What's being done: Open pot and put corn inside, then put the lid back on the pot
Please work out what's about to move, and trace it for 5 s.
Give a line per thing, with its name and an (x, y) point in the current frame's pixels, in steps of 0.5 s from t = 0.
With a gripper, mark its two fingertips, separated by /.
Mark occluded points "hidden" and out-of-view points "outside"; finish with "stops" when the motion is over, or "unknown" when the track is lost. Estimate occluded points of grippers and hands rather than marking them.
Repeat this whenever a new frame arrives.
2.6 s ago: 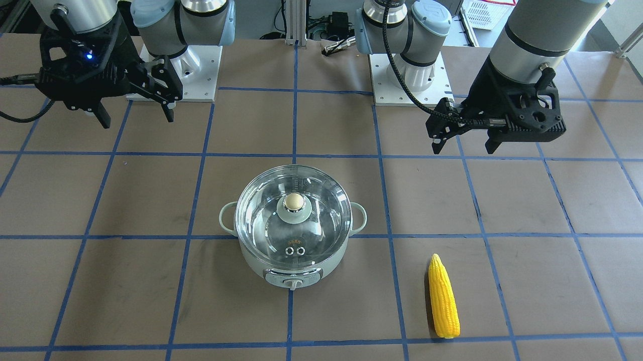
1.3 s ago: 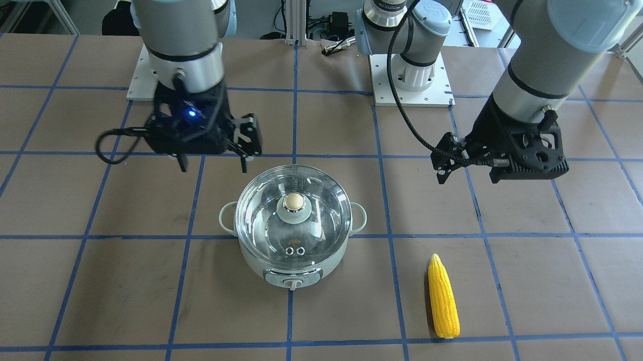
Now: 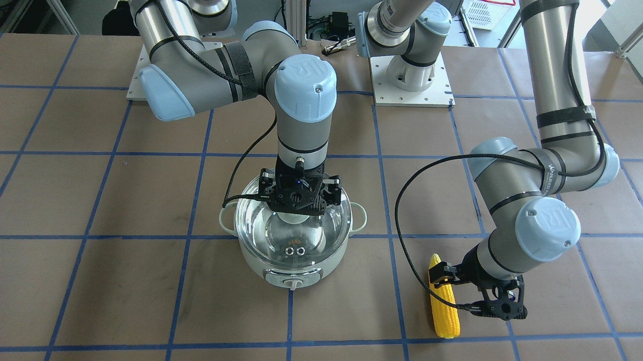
glass pot lid with knob: (293, 213) (297, 213) (294, 207) (224, 194) (137, 180) (60, 167) (62, 167) (63, 166) (64, 165) (66, 165) (79, 164)
yellow corn cob: (443, 297) (443, 297) (443, 297) (436, 284) (428, 267) (412, 250) (342, 229) (300, 217) (300, 220) stops
robot's left gripper: (476, 290)/(436, 288) (468, 300)/(431, 299) (462, 302)/(426, 301) (452, 303)/(434, 304) (463, 290)/(444, 293) (411, 250)/(395, 252) (323, 217)/(306, 217) (303, 214)/(289, 214) (304, 216)/(291, 216) (304, 219)/(290, 220) (327, 205)/(288, 207)
robot's right gripper: (316, 213)/(274, 209) (305, 213)/(282, 210) (306, 204)/(283, 202) (234, 184)/(207, 183) (88, 162)/(55, 163) (53, 159)/(20, 160) (54, 159)/(21, 160) (56, 158)/(23, 160) (59, 157)/(26, 159) stops

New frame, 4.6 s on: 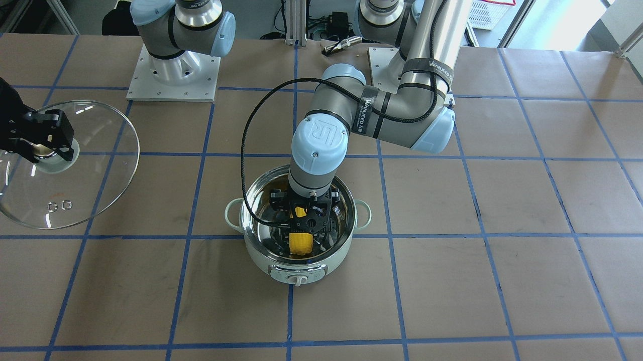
glass pot lid with knob: (66, 164) (84, 164) (125, 171) (221, 194) (271, 201) (303, 206) (301, 206) stops
robot's left gripper: (307, 217)/(287, 217) (338, 202)/(298, 204) (426, 193)/(379, 198) (477, 172)/(426, 179) (482, 152)/(431, 158) (483, 157)/(429, 157) (472, 160)/(421, 157) (468, 159)/(418, 159) stops
robot's right gripper: (60, 156)/(28, 158) (62, 156)/(30, 158) (125, 161)/(94, 160) (235, 190)/(208, 188) (307, 206)/(283, 205) (309, 202)/(286, 200) (309, 203)/(286, 201) (308, 204)/(285, 203) stops

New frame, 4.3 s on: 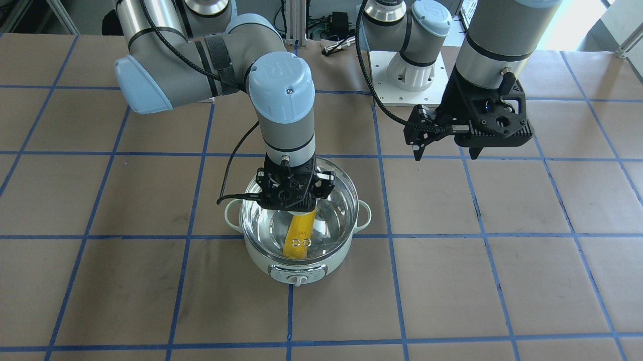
robot's right gripper: (307, 205)/(284, 204) (306, 205)/(283, 205) (305, 207)/(281, 206) (309, 209)/(279, 207) (271, 195)/(231, 196) (173, 132)/(117, 138) (164, 121)/(105, 127) (185, 120)/(126, 127) stops

